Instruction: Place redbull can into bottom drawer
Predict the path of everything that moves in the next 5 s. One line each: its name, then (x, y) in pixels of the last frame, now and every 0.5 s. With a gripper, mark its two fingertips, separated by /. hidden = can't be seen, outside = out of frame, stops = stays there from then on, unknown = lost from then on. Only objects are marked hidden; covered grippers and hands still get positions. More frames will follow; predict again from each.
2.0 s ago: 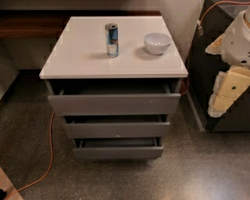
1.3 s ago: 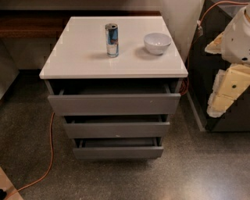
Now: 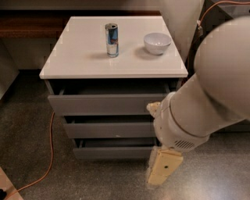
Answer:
robot gripper with yellow fingers: (148, 106)/(150, 186) (136, 125)/(138, 191) (132, 127)/(129, 183) (131, 125)/(128, 180) (130, 129)/(128, 184) (133, 135)/(131, 186) (136, 140)/(134, 187) (134, 142)/(130, 185) (131, 143)/(126, 183) (132, 144)/(126, 182) (133, 145)/(127, 180)

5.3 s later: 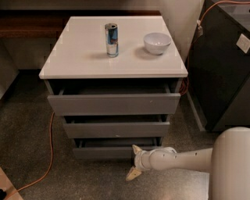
gray drawer: (118, 140) (118, 140) (118, 140) (118, 140) (118, 140) (118, 140) (118, 140) (118, 141) (118, 144) (118, 147) (118, 149)
robot gripper with yellow fingers: (133, 145)/(127, 180) (133, 146)/(128, 180) (132, 147)/(127, 180) (130, 147)/(126, 178) (130, 144)/(126, 173) (130, 141)/(126, 169) (130, 141)/(126, 167) (130, 143)/(126, 165) (129, 149)/(127, 163) (128, 153)/(127, 163) (128, 157)/(127, 166)

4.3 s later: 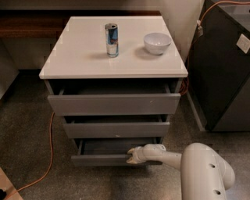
gray drawer: (118, 146) (118, 148) (118, 151) (118, 153) (118, 155) (118, 158) (118, 160) (118, 161) stops
robot gripper with yellow fingers: (128, 152)/(127, 161) (128, 156)/(127, 165) (129, 159)/(127, 169) (129, 162)/(127, 171) (129, 164)/(127, 174) (128, 167)/(126, 177) (128, 170)/(126, 180) (128, 172)/(126, 182) (126, 172)/(123, 190) (125, 169)/(121, 197) (124, 161)/(120, 198)

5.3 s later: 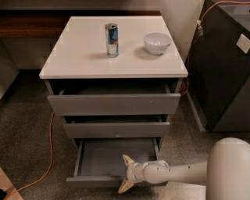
robot gripper with yellow fingers: (123, 155)/(119, 192) (122, 148)/(117, 186) (120, 141)/(116, 181) (119, 138)/(115, 179) (117, 133)/(112, 175) (112, 121)/(106, 165) (108, 110)/(100, 155) (105, 103)/(97, 149) (102, 95)/(93, 142) (103, 80)/(92, 124) (106, 66)/(94, 108)

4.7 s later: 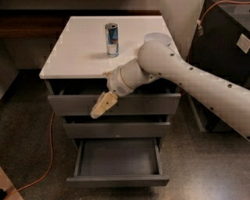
robot gripper with yellow fingers: (104, 74)/(93, 117) (107, 62)/(95, 104) (112, 54)/(98, 91) (119, 47)/(101, 77) (123, 42)/(103, 69) (125, 38)/(104, 62) (125, 34)/(105, 54) (120, 29)/(103, 47) (115, 29)/(103, 42) (110, 29)/(103, 37) (107, 29)/(101, 37)

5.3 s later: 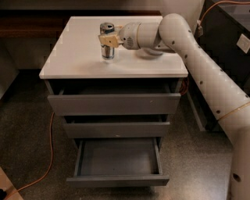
Red Bull can: (107, 41) (104, 54) (100, 67) (100, 83) (105, 105) (110, 122) (115, 130) (115, 131) (116, 135) (118, 141) (120, 145)
robot gripper with yellow fingers: (104, 30)/(99, 38) (101, 42)/(95, 52) (97, 54)/(91, 65) (97, 70)/(90, 82) (102, 92)/(96, 105) (107, 110)/(102, 123) (111, 118)/(107, 131) (111, 120)/(107, 132) (112, 125)/(109, 136) (114, 130)/(110, 142) (117, 136)/(113, 147)

